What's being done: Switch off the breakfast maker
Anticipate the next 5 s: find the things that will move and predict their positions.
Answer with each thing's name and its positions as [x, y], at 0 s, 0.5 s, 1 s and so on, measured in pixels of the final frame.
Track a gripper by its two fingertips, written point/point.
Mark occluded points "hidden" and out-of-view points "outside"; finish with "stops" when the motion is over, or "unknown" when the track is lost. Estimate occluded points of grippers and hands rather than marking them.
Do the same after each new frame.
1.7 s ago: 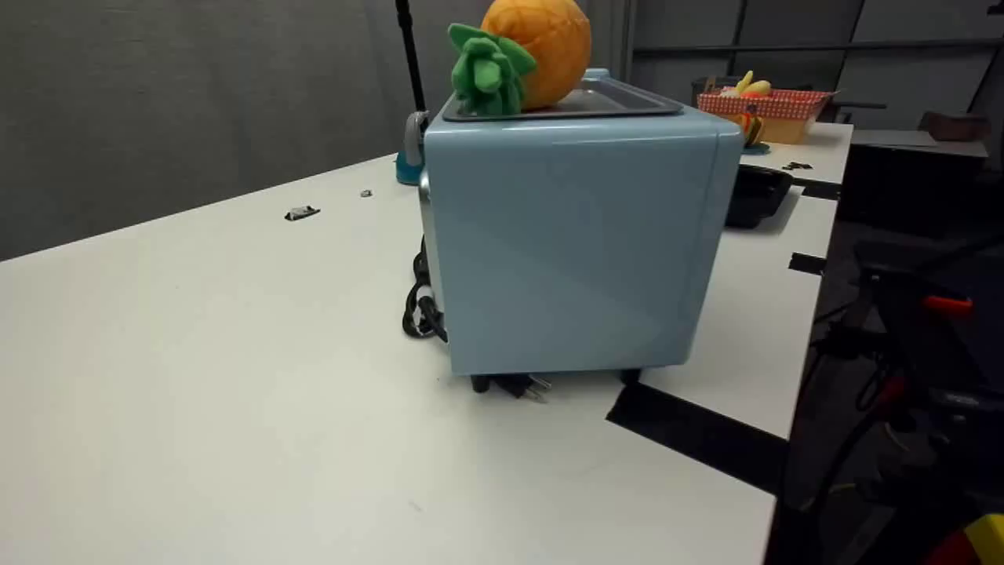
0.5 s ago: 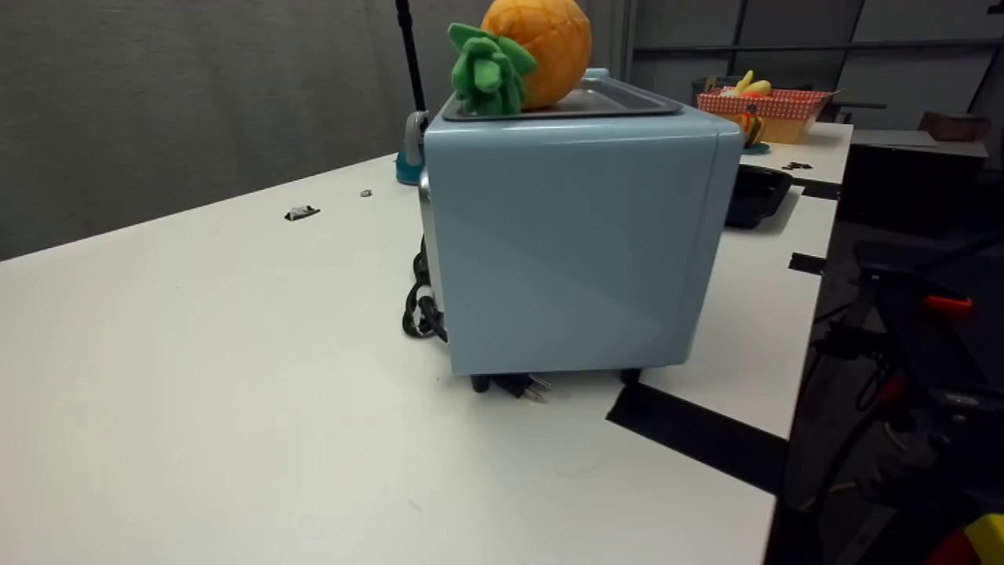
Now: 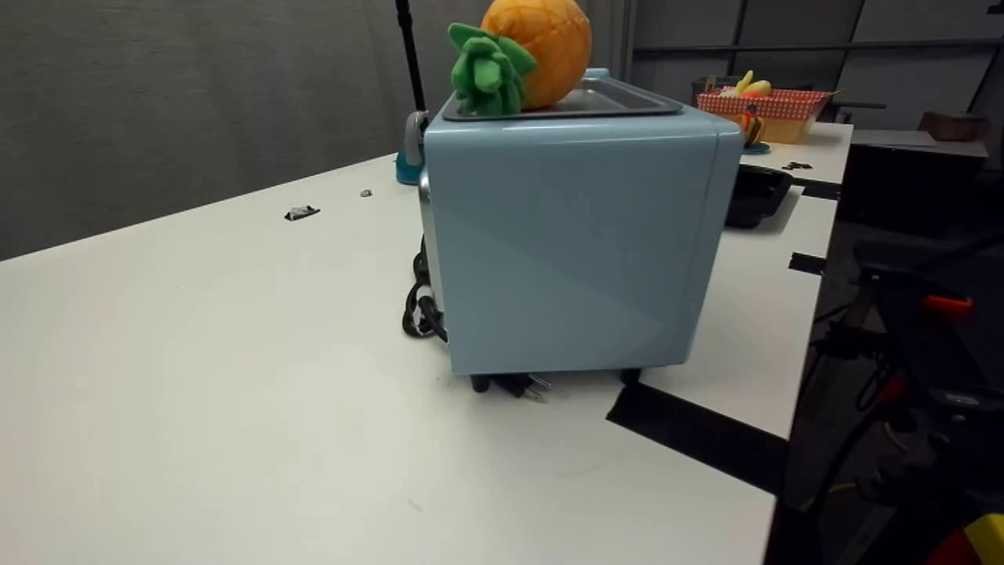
gripper: outside outside outside outside outside outside outside outside [723, 6]/[720, 5] [714, 8]/[709, 8] [712, 36]/[714, 40]

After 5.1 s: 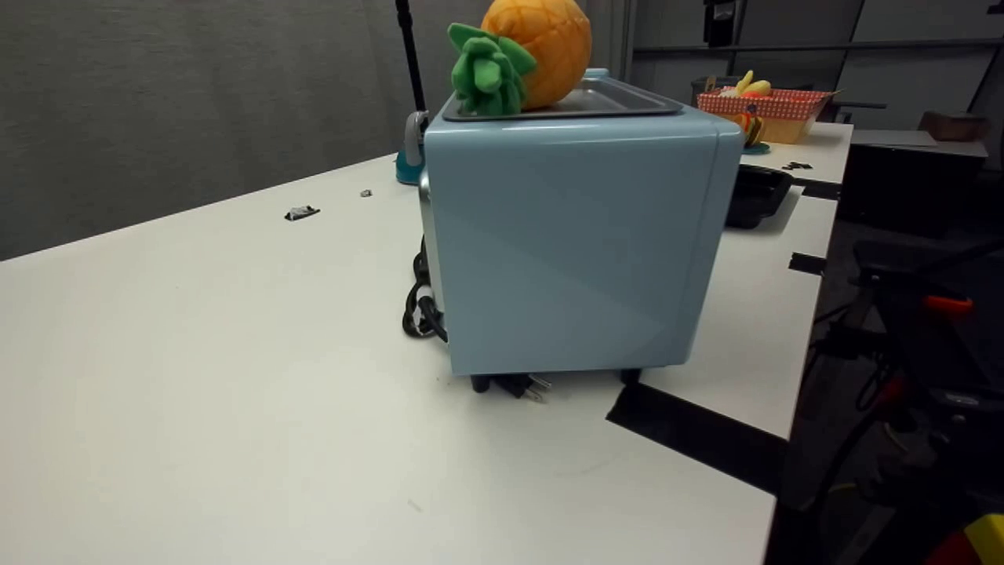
gripper: [713, 40]/[720, 47] [703, 54]/[722, 68] [685, 75]/[706, 90] [675, 82]/[703, 91] [674, 81]/[702, 90] [674, 81]/[702, 90] [674, 81]/[702, 90] [665, 71]/[692, 79] [656, 78]/[676, 84] [659, 91]/[663, 92] [646, 92]/[646, 92]

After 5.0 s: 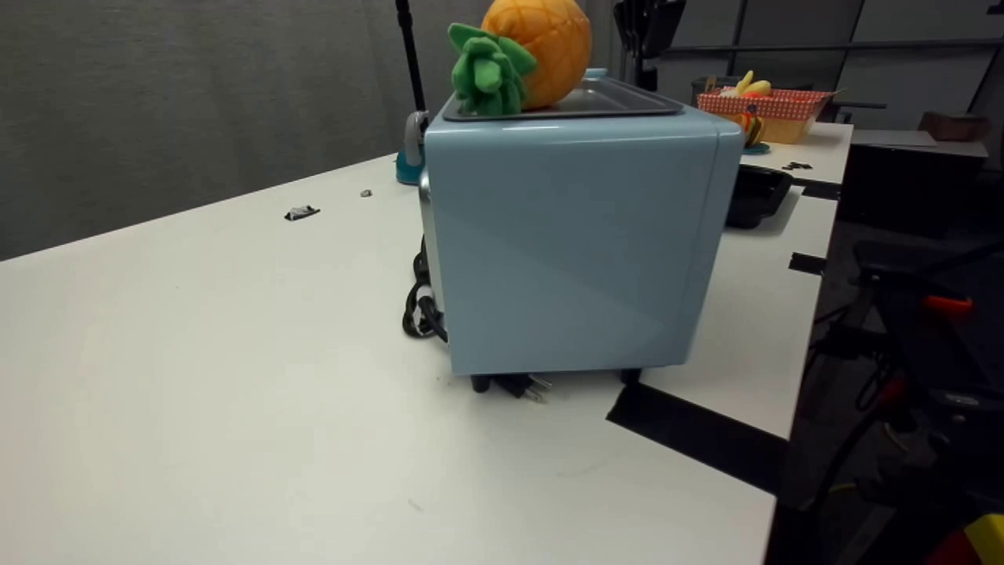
gripper: [646, 92]/[646, 92] [629, 106]/[630, 106] [628, 110]/[629, 110] [624, 109]/[624, 109] [616, 107]/[617, 108] [609, 97]/[609, 97] [603, 73]/[603, 73] [624, 35]/[624, 35] [636, 30]/[636, 30] [628, 19]/[648, 32] [623, 4]/[661, 29]

